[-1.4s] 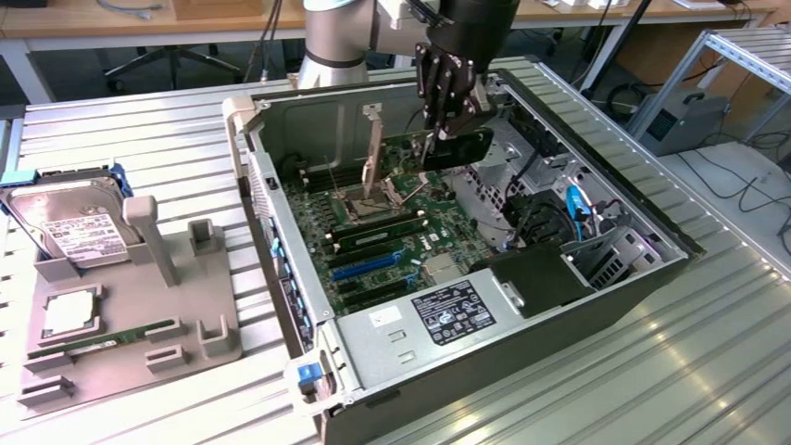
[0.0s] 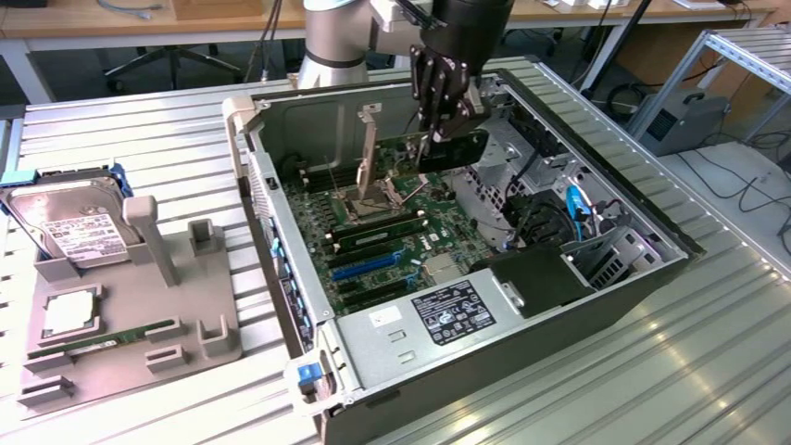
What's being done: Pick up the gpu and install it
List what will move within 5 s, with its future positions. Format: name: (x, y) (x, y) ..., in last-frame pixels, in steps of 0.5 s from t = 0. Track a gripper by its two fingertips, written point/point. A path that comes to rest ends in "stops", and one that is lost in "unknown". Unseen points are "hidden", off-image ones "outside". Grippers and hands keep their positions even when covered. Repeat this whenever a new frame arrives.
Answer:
graphics card with metal bracket: (423, 157) (421, 158) (420, 159) (419, 159) (418, 161) (417, 162) (415, 163) (413, 165) (412, 167) (410, 169) (407, 172)
gripper: (426, 141)/(432, 151) (424, 142)/(430, 152) (423, 143)/(429, 153) (422, 144)/(428, 154) (420, 145)/(426, 155) (418, 146)/(425, 156) (417, 147)/(423, 157) (416, 148)/(422, 157) (416, 148)/(422, 158) (414, 151)/(420, 160) (411, 154)/(417, 163)

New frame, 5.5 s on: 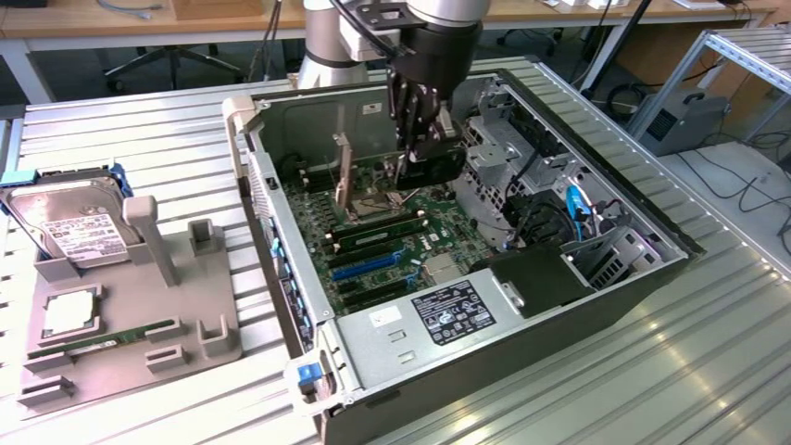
graphics card with metal bracket: (400, 177) (398, 178) (397, 180) (397, 182) (397, 185) (397, 187) (398, 190) (399, 192) stops
gripper: (404, 159)/(410, 169) (401, 162)/(407, 172) (399, 163)/(405, 173) (399, 166)/(405, 176) (400, 169)/(406, 179) (400, 171)/(406, 181) (401, 174)/(407, 184) (402, 175)/(408, 186) stops

